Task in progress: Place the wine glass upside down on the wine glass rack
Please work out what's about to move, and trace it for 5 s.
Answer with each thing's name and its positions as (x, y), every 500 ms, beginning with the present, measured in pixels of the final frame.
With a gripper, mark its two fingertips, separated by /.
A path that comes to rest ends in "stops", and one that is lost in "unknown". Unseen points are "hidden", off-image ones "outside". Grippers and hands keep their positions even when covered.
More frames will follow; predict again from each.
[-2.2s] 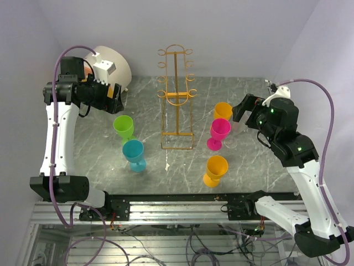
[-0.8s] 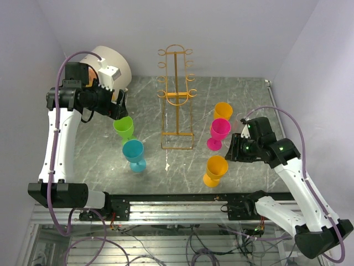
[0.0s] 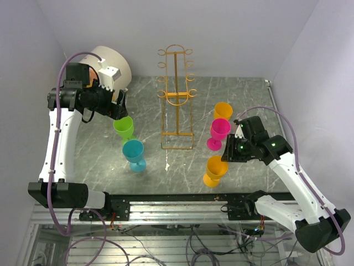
orange plastic wine glass: (215, 170) (213, 166) (202, 136) (190, 91) (169, 68) (141, 61) (140, 58) (131, 62) (127, 62) (126, 58) (118, 58)
robot's left gripper: (111, 106)/(128, 114) (111, 106)/(127, 113) (96, 83)/(117, 90) (98, 74)/(118, 74) (123, 59)/(123, 50) (126, 56)/(124, 42) (125, 56)/(123, 42) (125, 51)/(124, 41) (126, 48)/(125, 44) (127, 45)/(127, 43) (122, 36)/(123, 37)
robot's right gripper: (222, 159)/(228, 160) (224, 160)/(225, 160) (226, 139)/(226, 139) (213, 89)/(214, 89) (185, 65)/(185, 64) (156, 69)/(157, 68) (161, 71)/(162, 71) (148, 73)/(149, 73) (145, 74)/(146, 73) (138, 82)/(144, 81) (123, 109)/(149, 96)

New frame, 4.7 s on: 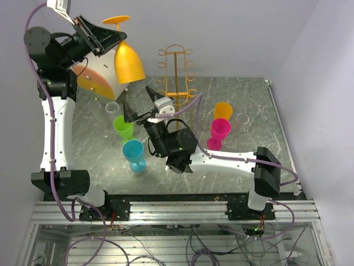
orange plastic wine glass: (127, 57) (114, 59) (125, 62) (138, 60) (147, 62) (150, 65) (154, 67) (155, 67) (156, 66) (156, 64) (155, 63)
robot's left gripper: (126, 36)/(126, 35) (118, 40)/(119, 42) (134, 51)/(135, 52) (146, 48)/(147, 49) (153, 53)/(153, 54) (159, 58)/(160, 59) (161, 58)/(161, 59) (162, 55)/(163, 56) (165, 59)/(165, 60) (164, 57)/(165, 58) (163, 55)/(164, 57)
robot's right gripper: (122, 95)/(145, 86) (129, 106)/(157, 94) (204, 68)/(230, 73) (226, 102)/(249, 109) (235, 106)/(256, 115) (231, 105)/(253, 114) (233, 105)/(255, 114) (232, 106)/(255, 114) (232, 106)/(255, 114) (227, 106)/(250, 112) (212, 108)/(236, 110)

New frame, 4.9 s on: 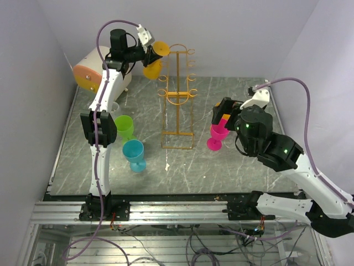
orange plastic wine glass: (155, 63) (155, 62) (157, 62) (158, 62) (160, 65) (160, 67) stops
robot's left gripper: (163, 55)/(164, 57) (164, 55)/(164, 56) (165, 56)/(166, 57) (166, 55)/(167, 56) (168, 57)/(169, 60) (164, 58)/(168, 68) (152, 56)/(161, 70) (119, 54)/(136, 65) (104, 74)/(123, 79) (106, 81)/(124, 87) (106, 83)/(124, 88)
robot's right gripper: (215, 107)/(239, 110) (203, 110)/(227, 109) (198, 109)/(221, 108) (204, 87)/(225, 92) (200, 90)/(220, 94) (203, 91)/(223, 96) (223, 95)/(244, 102) (248, 117)/(259, 122) (252, 119)/(261, 124) (248, 115)/(255, 119) (245, 117)/(251, 120)

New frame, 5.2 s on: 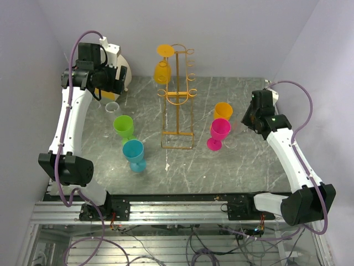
clear champagne flute: (237, 128) (236, 128) (255, 112) (260, 75) (224, 51) (190, 45) (169, 50) (163, 48) (155, 49) (152, 51) (150, 56)
robot's left gripper: (106, 83)/(124, 89) (110, 84)/(125, 89) (114, 75)/(127, 80) (128, 65)/(137, 62) (151, 48)/(153, 37) (152, 47)/(152, 34) (155, 48)/(154, 35) (155, 48)/(154, 36) (153, 41)/(152, 40) (151, 37)/(151, 36) (153, 36)/(153, 36)
robot's right gripper: (246, 119)/(249, 121) (247, 123)/(248, 123) (267, 108)/(268, 108) (281, 74)/(282, 74) (232, 55)/(233, 55) (206, 51)/(207, 52) (185, 57)/(186, 57) (179, 54)/(180, 54) (170, 59)/(171, 59) (162, 67)/(164, 67) (153, 79)/(173, 72)

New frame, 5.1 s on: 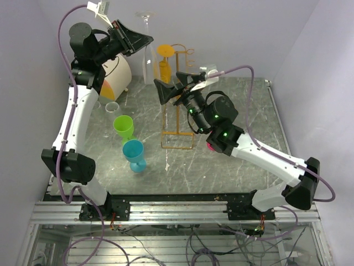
clear champagne flute: (150, 57) (117, 58) (133, 74) (141, 75) (151, 78) (154, 78) (156, 80) (157, 81) (160, 81) stops
robot's left gripper: (151, 38)/(152, 38) (119, 46)/(120, 47) (140, 67)/(140, 68) (152, 65)/(152, 65) (160, 68)/(160, 69) (160, 70)/(161, 70) (160, 71)/(161, 72) (163, 73)/(163, 73) (163, 73)/(165, 76) (162, 72)/(166, 77) (158, 74)/(164, 81)
robot's right gripper: (155, 79)/(176, 72) (171, 82)/(193, 76) (226, 83)/(245, 92) (232, 99)/(250, 109) (233, 101)/(252, 111) (234, 101)/(252, 111) (234, 102)/(253, 113) (234, 103)/(253, 114) (232, 107)/(250, 117) (228, 123)/(244, 131) (228, 130)/(238, 134)

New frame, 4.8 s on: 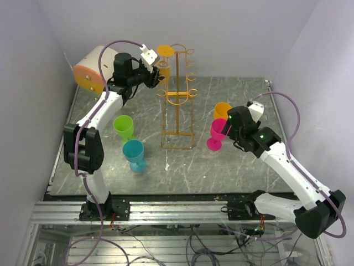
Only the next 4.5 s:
pink plastic wine glass: (219, 133) (219, 133) (219, 133) (218, 128) (218, 90) (218, 52) (187, 52) (178, 55) (171, 58) (161, 61)
robot's left gripper: (161, 72)/(166, 78) (156, 73)/(162, 81) (154, 78)/(160, 85) (144, 81)/(151, 88) (124, 74)/(137, 78) (152, 64)/(157, 60) (160, 61)/(160, 51) (160, 56)/(158, 45) (155, 51)/(153, 39) (156, 51)/(153, 40)
robot's right gripper: (227, 128)/(241, 134) (227, 129)/(234, 132) (229, 130)/(232, 131) (232, 126)/(232, 126) (259, 90)/(260, 90) (241, 53)/(241, 53) (198, 56)/(199, 56) (189, 62)/(190, 62) (189, 65)/(190, 64) (176, 67)/(177, 67)

